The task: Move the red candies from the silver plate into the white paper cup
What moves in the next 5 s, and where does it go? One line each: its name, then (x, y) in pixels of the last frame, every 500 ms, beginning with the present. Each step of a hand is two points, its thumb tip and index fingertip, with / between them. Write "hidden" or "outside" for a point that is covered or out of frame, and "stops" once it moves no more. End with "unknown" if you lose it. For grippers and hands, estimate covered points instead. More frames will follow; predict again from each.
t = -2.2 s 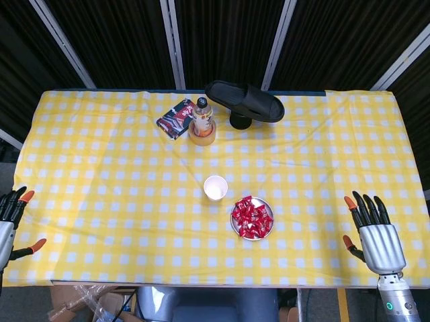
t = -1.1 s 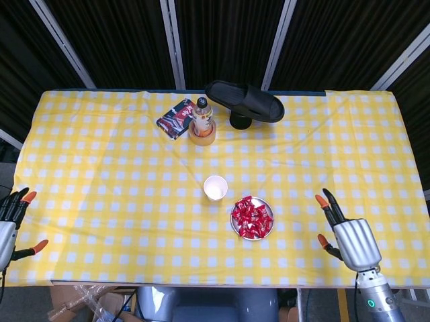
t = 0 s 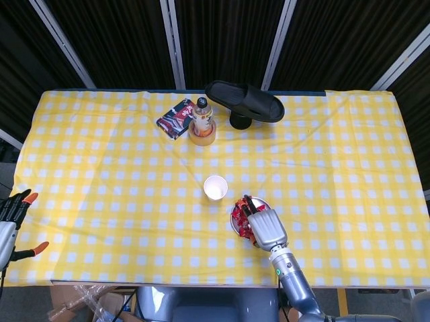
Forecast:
red wrapped candy: (243, 205) (243, 205) (241, 208) (242, 211) (243, 218) (240, 218) (237, 218) (236, 218) (232, 212) (217, 192) (209, 184)
red wrapped candy: (238, 217) (238, 217) (237, 217) (237, 218) (236, 220) (234, 222) (226, 228) (221, 231) stops
right robot hand: (251, 235)/(242, 202) (253, 235)/(243, 203) (252, 234)/(243, 205) (251, 233)/(244, 208) (250, 231)/(245, 212) (246, 229)/(242, 214) (243, 227)/(240, 215) (241, 223)/(238, 213) (236, 215)/(233, 205) (220, 194)/(216, 184) (211, 186)/(208, 177)

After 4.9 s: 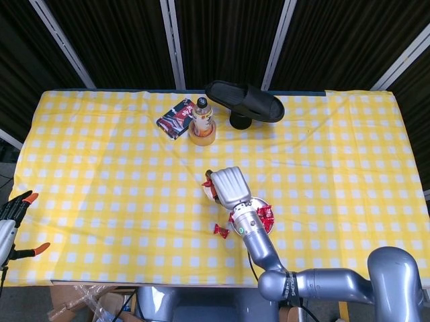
red wrapped candy: (210, 184) (208, 185) (208, 185) (213, 186) (212, 187) (214, 191) stops
right robot hand: (212, 186)/(208, 176) (211, 187)/(207, 177) (211, 187)/(207, 177) (215, 188)/(212, 178) (214, 188)/(209, 180) (212, 188)/(206, 177) (212, 214)/(200, 196) (217, 230)/(205, 213) (220, 234)/(209, 219) (221, 236)/(212, 222) (220, 236)/(214, 224)

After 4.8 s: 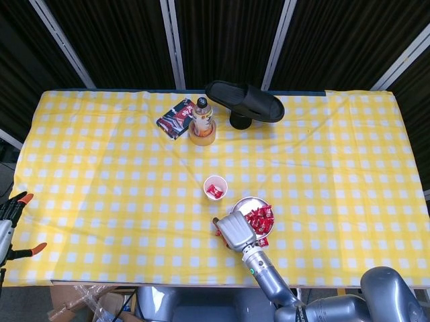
red wrapped candy: (222, 233) (218, 232) (215, 211) (216, 188) (216, 188) hidden (217, 190) stops
right robot hand: (222, 236)/(216, 225) (217, 235)/(211, 224) (214, 215)/(208, 203) (215, 192)/(210, 181) (213, 186)/(207, 174) (214, 197)/(205, 178) (229, 228)/(216, 213) (242, 245)/(228, 231) (251, 247)/(238, 234) (254, 250)/(242, 237) (252, 251)/(239, 238)

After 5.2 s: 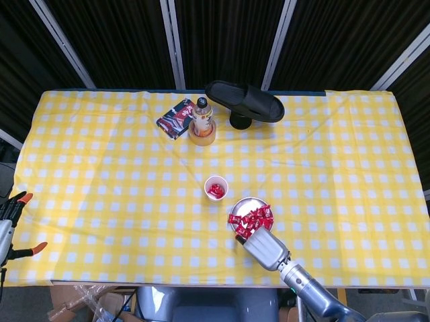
right robot hand: (251, 252)/(237, 237) (253, 252)/(238, 239) (255, 251)/(241, 237) (256, 249)/(242, 234) (256, 250)/(241, 236) (257, 249)/(245, 237) (257, 248)/(249, 238) (258, 246)/(251, 238) (255, 242)/(247, 233) (241, 222)/(231, 209) (224, 197)/(215, 186)

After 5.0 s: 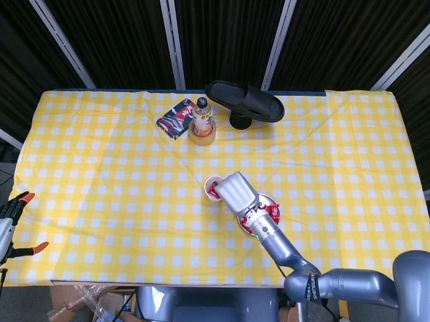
red wrapped candy: hidden (270, 223) (270, 223) (270, 223) hidden hidden (269, 224) (268, 224) (267, 225) (263, 222) (257, 214)
right robot hand: (224, 197)/(215, 186) (211, 193)/(202, 181) (215, 194)/(203, 178) (232, 208)/(219, 190) (255, 223)/(244, 202) (265, 227)/(253, 205) (270, 228)/(261, 211) (271, 229)/(264, 213) (269, 229)/(262, 216) (265, 226)/(258, 213) (259, 218)/(251, 203)

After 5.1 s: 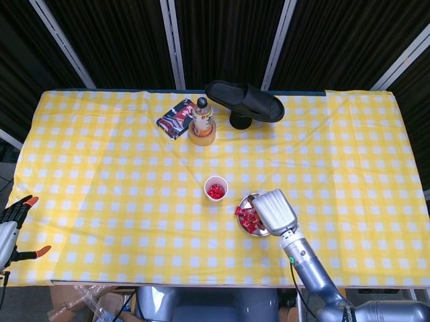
red wrapped candy: (256, 212) (232, 195) (225, 190) (220, 190) stops
left robot hand: (51, 246)/(38, 197) (51, 245)/(38, 196) (50, 245)/(37, 195) (49, 244)/(36, 194) (48, 241)/(35, 192) stops
right robot hand: (257, 216)/(250, 201) (236, 197)/(230, 184) (227, 192)/(219, 179) (225, 193)/(216, 176) (235, 205)/(224, 183) (250, 220)/(239, 196) (256, 224)/(245, 199) (259, 225)/(250, 202) (260, 225)/(252, 203) (259, 225)/(252, 205) (258, 225)/(252, 207)

